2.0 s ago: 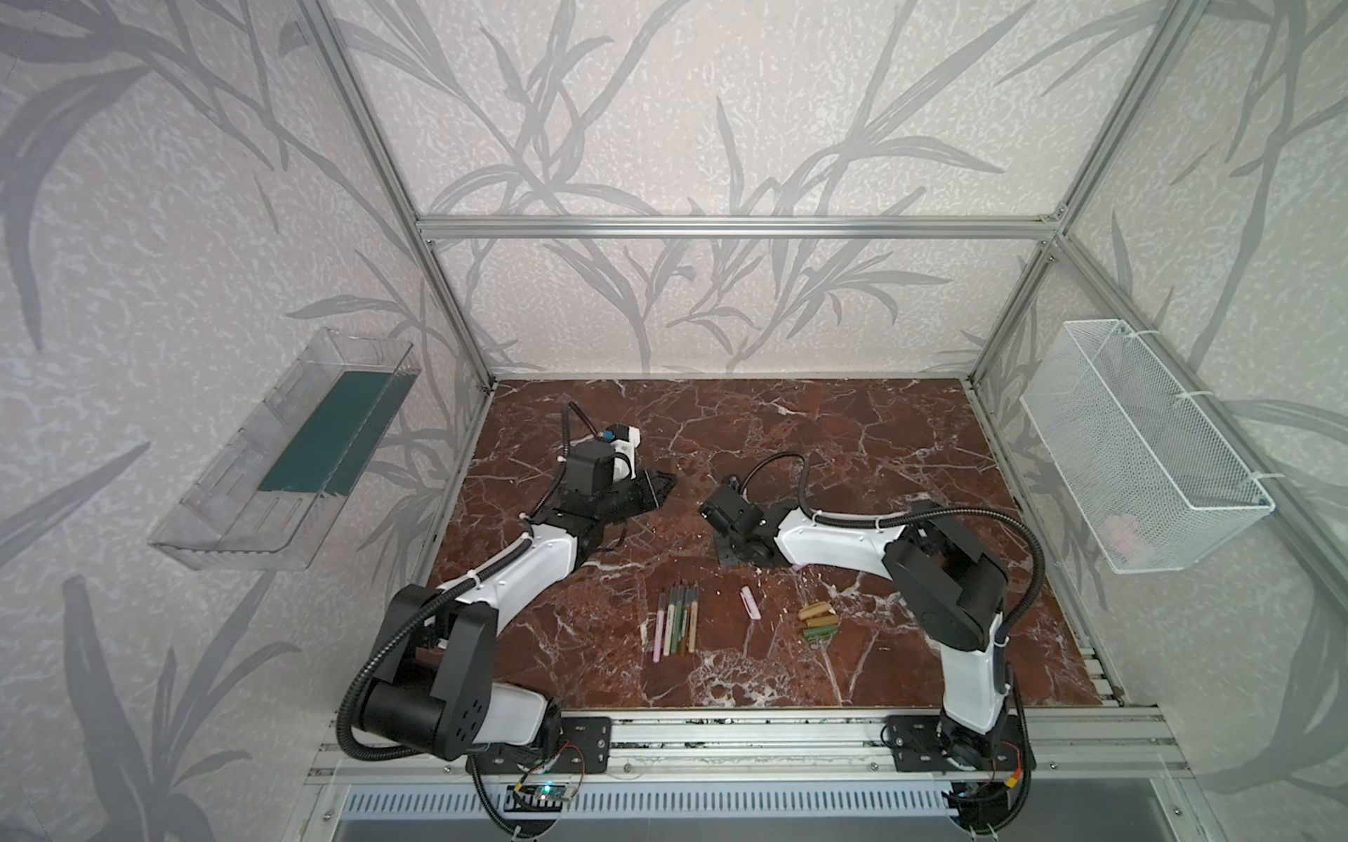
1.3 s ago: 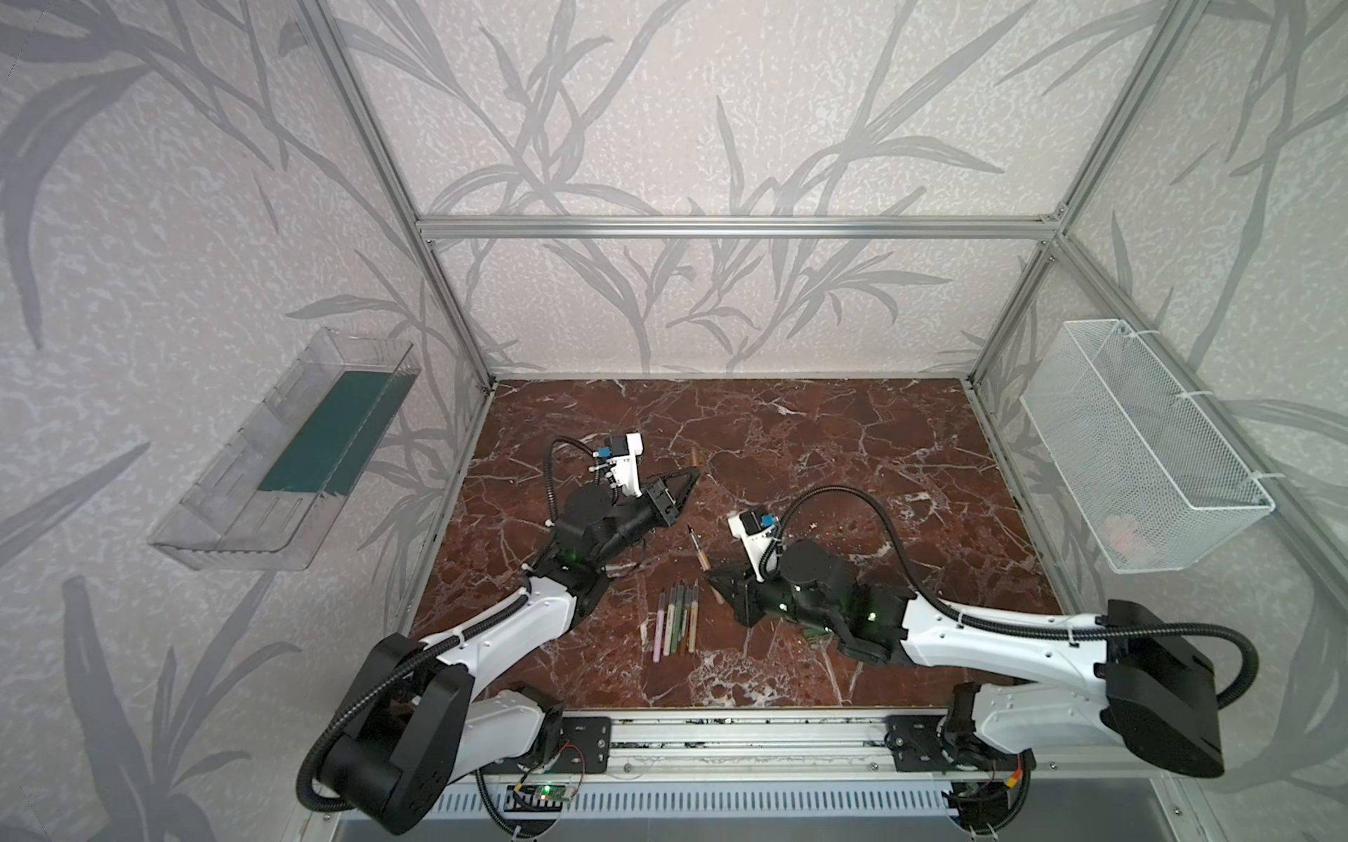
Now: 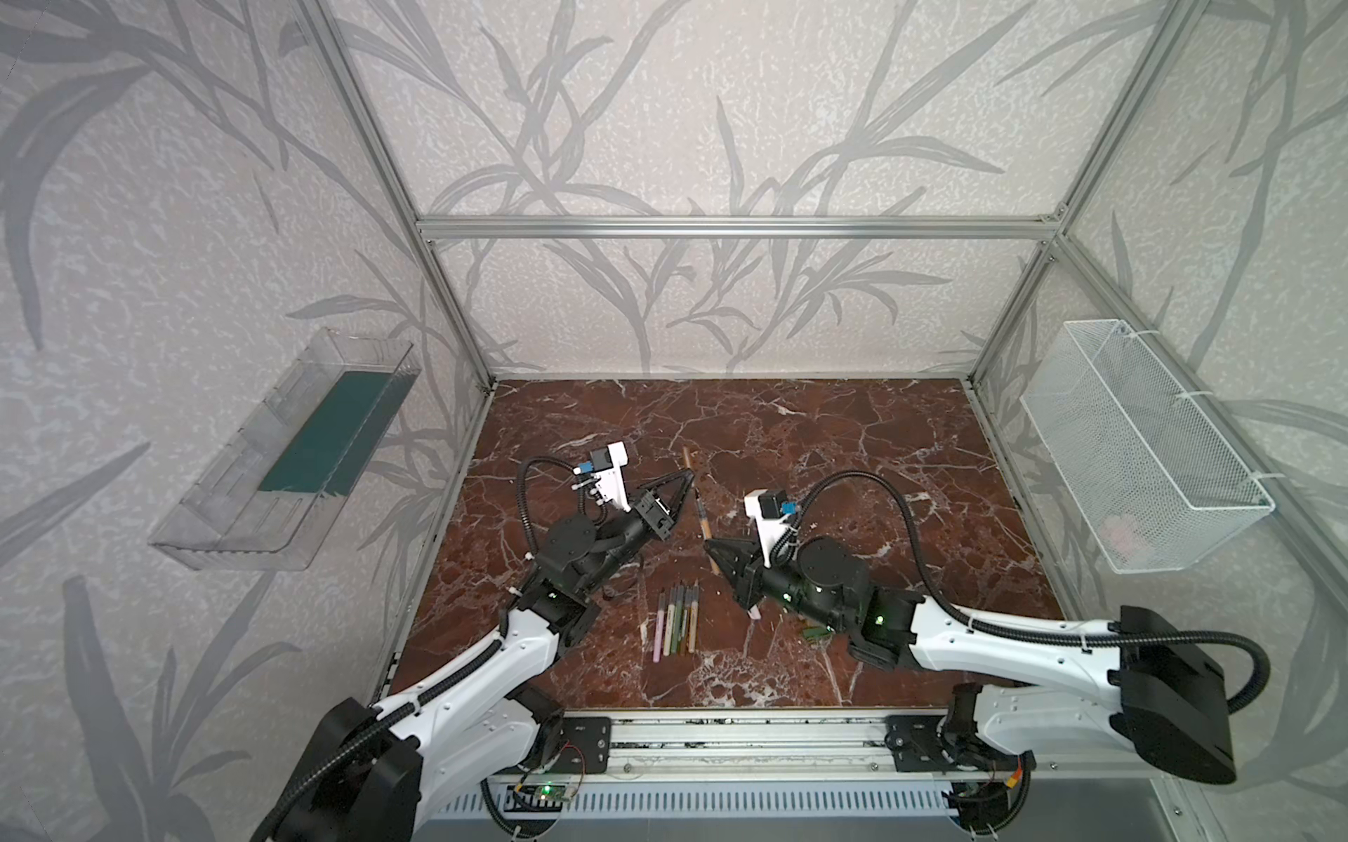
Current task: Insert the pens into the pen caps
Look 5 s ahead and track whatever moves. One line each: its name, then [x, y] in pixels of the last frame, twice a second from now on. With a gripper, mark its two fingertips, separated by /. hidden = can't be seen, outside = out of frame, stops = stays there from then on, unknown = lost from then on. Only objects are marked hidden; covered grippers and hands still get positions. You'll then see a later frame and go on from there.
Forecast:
tan pen: [706, 528] [706, 528] [703, 527] [701, 526] [701, 525] [704, 524] [711, 524] [717, 527] [722, 531] [708, 513] [604, 425]
orange-brown pen cap: [687, 459] [688, 459] [690, 459] [691, 461] [689, 468] [694, 474] [704, 479] [708, 484] [712, 489] [705, 476] [620, 405]
left gripper: [687, 469]/[693, 474] [687, 469]/[694, 474] [688, 469]/[695, 475] [689, 471]/[697, 476] [689, 480]/[697, 484] [694, 486]/[701, 491] [703, 490]/[709, 495] [707, 497]/[713, 501] [712, 500]/[718, 506] [724, 508]/[730, 515] [743, 544]/[746, 552]
right gripper: [706, 545]/[714, 541] [704, 544]/[712, 539] [700, 539]/[709, 535] [697, 535]/[706, 531] [697, 535]/[706, 530] [700, 535]/[708, 530] [707, 535]/[715, 530] [713, 539]/[721, 535] [718, 542]/[727, 538] [726, 535]/[734, 531] [734, 508]/[741, 502]

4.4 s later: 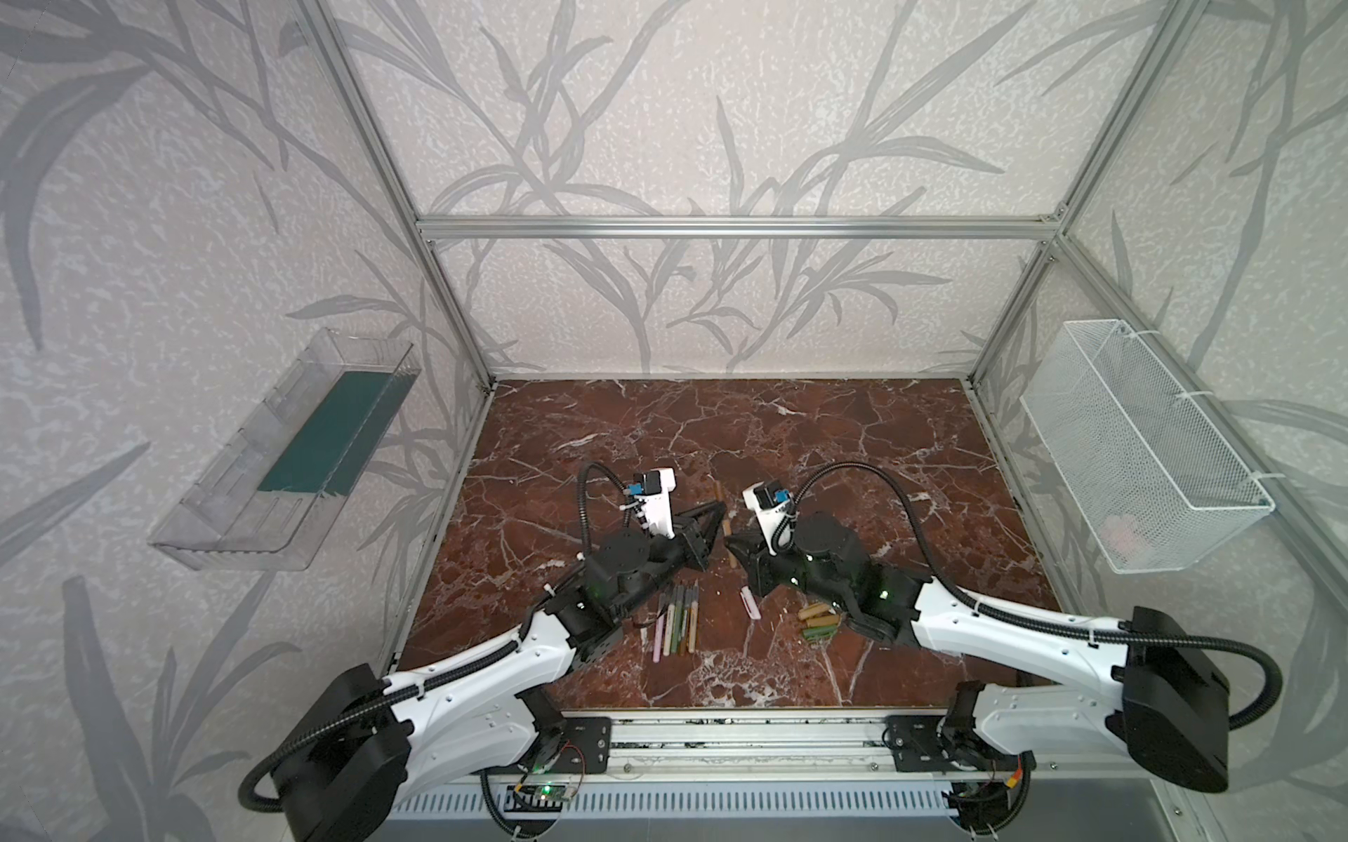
tan pen: [729, 530] [625, 442] [558, 388] [554, 387] hidden hidden hidden hidden [554, 387] hidden hidden
orange-brown pen cap: [722, 490] [637, 419] [584, 378] [583, 379] hidden [583, 379] [583, 379] [583, 379] [583, 379] hidden hidden
left gripper: [720, 501]/[727, 507] [739, 537]/[742, 544] [724, 533]/[725, 543] [673, 463]/[673, 477] [626, 399]/[627, 419] [596, 355]/[598, 378] [587, 356]/[589, 377] [571, 356]/[574, 377] [554, 354]/[558, 375] [567, 362]/[575, 382] [579, 377]/[588, 398]
right gripper: [725, 541]/[733, 537] [732, 513]/[740, 508] [750, 493]/[757, 486] [773, 491]/[782, 485] [787, 489]/[797, 482] [803, 469]/[814, 464] [800, 461]/[810, 457] [790, 457]/[802, 453] [781, 453]/[794, 448] [792, 453]/[804, 447] [800, 452]/[813, 445]

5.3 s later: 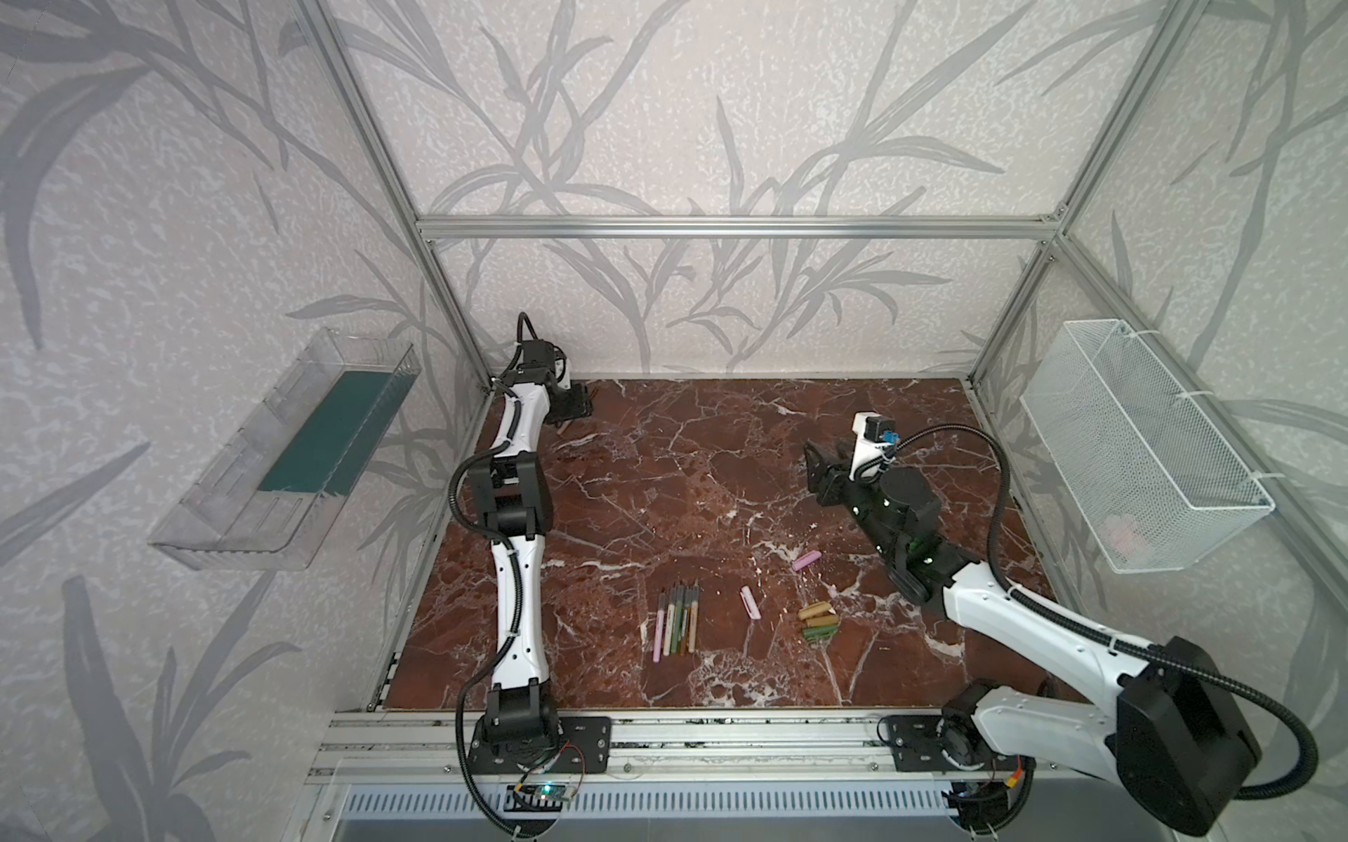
tan pen: hidden hidden hidden hidden hidden hidden [664, 464] [696, 474] [718, 482] stops
left gripper: [583, 387]/[590, 410] [611, 410]/[604, 434] [606, 407]/[601, 430] [604, 403]/[602, 426] [603, 407]/[602, 429] [632, 430]/[627, 443] [646, 430]/[639, 438] [604, 370]/[608, 387] [582, 339]/[591, 362] [594, 364]/[600, 386] [595, 373]/[602, 393]
right gripper: [802, 450]/[815, 444] [805, 450]/[817, 444] [806, 450]/[819, 444] [805, 452]/[818, 445] [801, 456]/[814, 449] [794, 456]/[805, 449] [774, 456]/[786, 451] [734, 459]/[749, 460] [708, 467]/[725, 471] [708, 484]/[725, 488] [713, 491]/[730, 495]

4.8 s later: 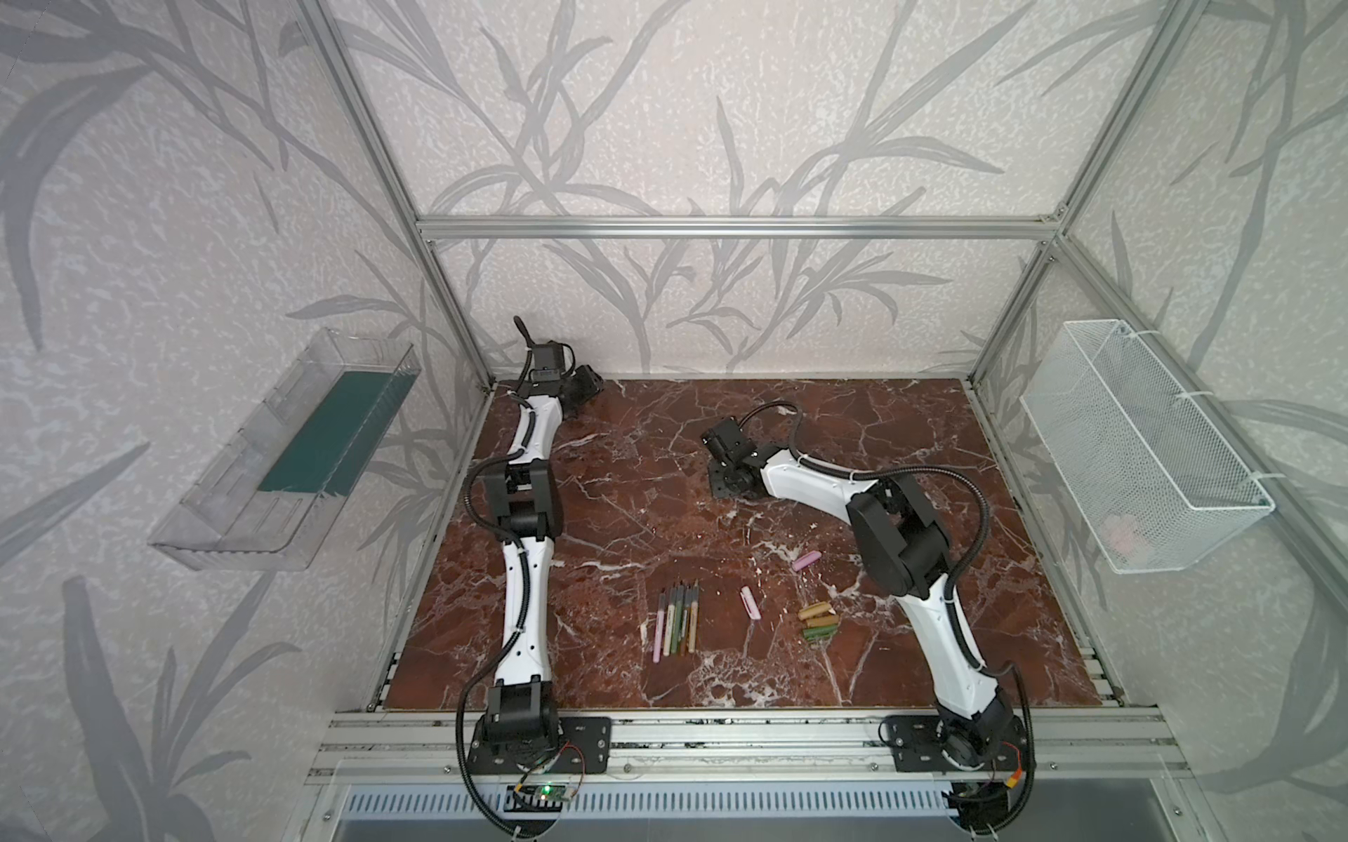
left gripper: [592, 370]/[600, 389] [600, 377]/[604, 398] [616, 383]/[614, 406] [619, 385]/[617, 406] [598, 379]/[603, 398] [599, 376]/[607, 395] [606, 374]/[613, 394] [623, 384]/[621, 404] [623, 388]/[620, 407] [628, 416]/[622, 432] [649, 482]/[637, 489]

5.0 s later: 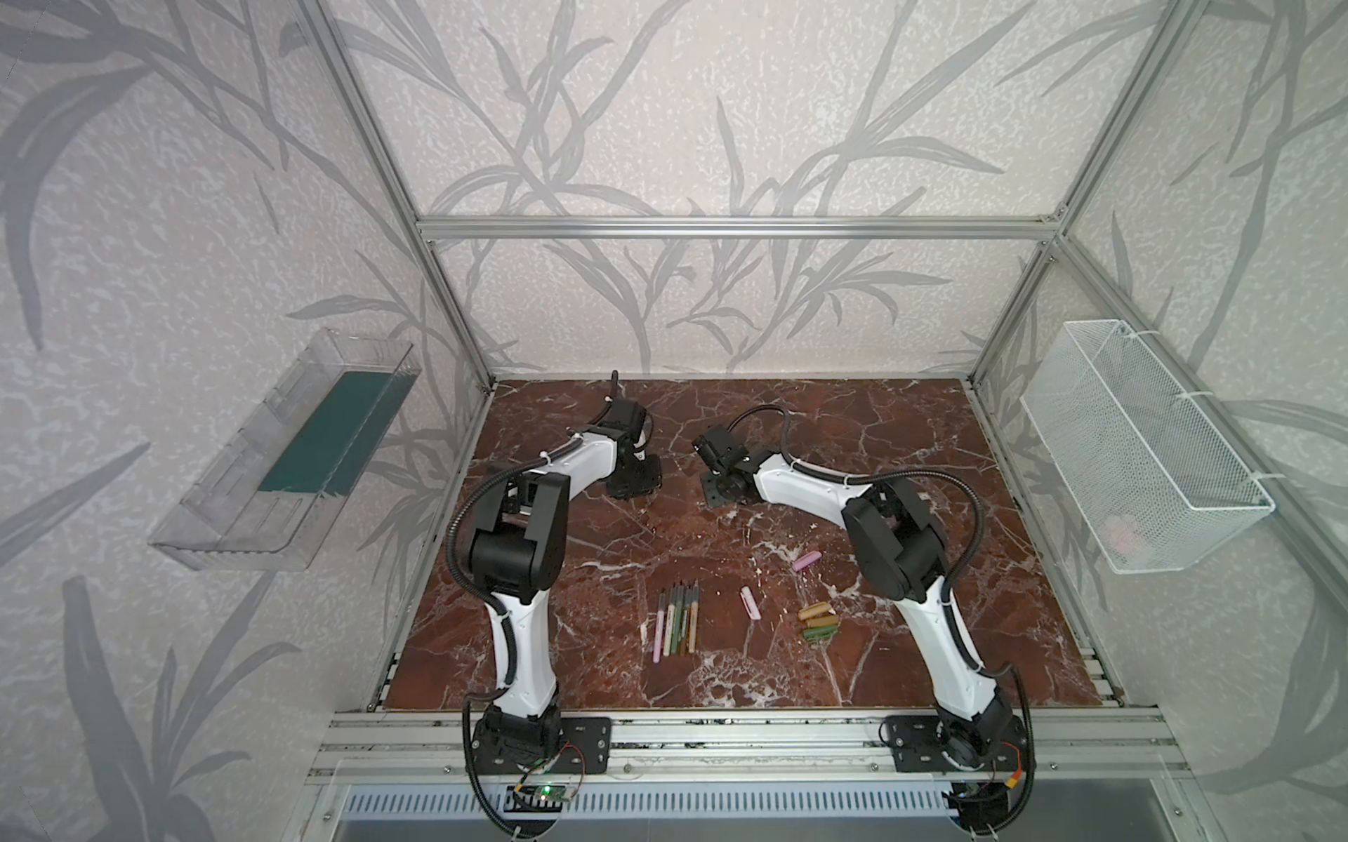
tan pen: hidden hidden hidden hidden hidden hidden hidden [792, 465] [772, 481] [743, 541] [762, 537]
left gripper: [651, 486]/[638, 493] [655, 507]/[642, 514] [666, 461]/[657, 469] [674, 472]/[663, 478] [675, 483]/[665, 488] [678, 484]/[668, 488] [683, 468]/[674, 472] [688, 452]/[680, 456] [650, 434]/[643, 441] [647, 469]/[642, 475] [666, 465]/[663, 473]
right gripper: [708, 497]/[720, 499] [708, 495]/[718, 497] [712, 497]/[720, 499] [762, 503]/[771, 505] [761, 500]/[770, 503] [765, 497]/[774, 498] [777, 492]/[786, 490] [789, 487]/[797, 483] [786, 500]/[792, 494] [764, 552]/[768, 546] [780, 551]/[786, 544]

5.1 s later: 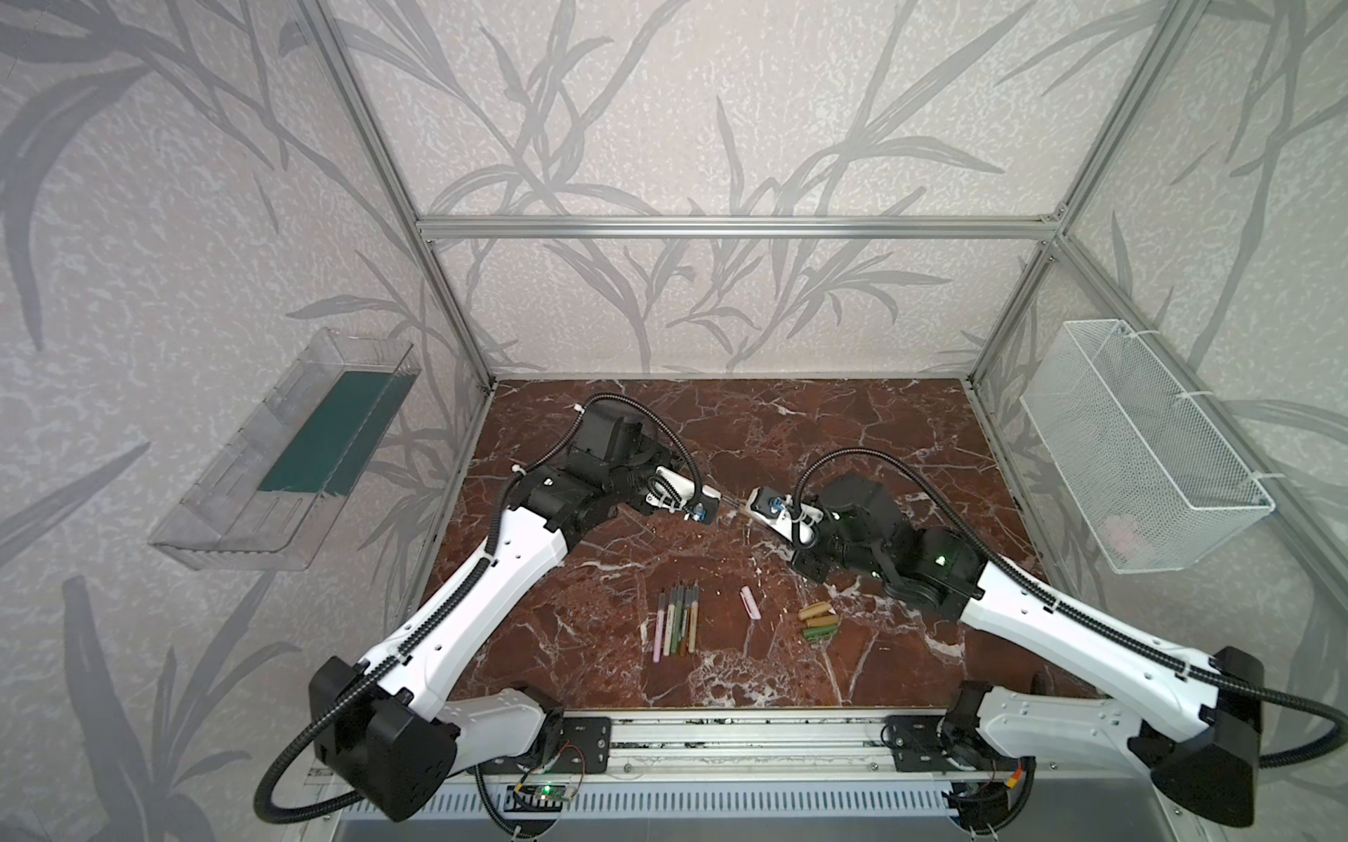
tan pen: [767, 535] [752, 498] [767, 493] [765, 483] [765, 478] stops
left gripper: [670, 463]/[668, 472] [701, 443]/[699, 451] [716, 431]/[712, 438] [722, 439]/[718, 445] [722, 440]/[718, 446] [721, 439]/[717, 445] [720, 437]/[716, 443] [718, 434]/[714, 440] [718, 434]/[714, 440] [723, 440]/[718, 447] [727, 442]/[720, 450]
right gripper: [784, 549]/[790, 543] [771, 517]/[777, 511] [784, 514]/[790, 508] [782, 506]/[788, 500] [780, 500]/[786, 493] [777, 499]/[784, 493] stops

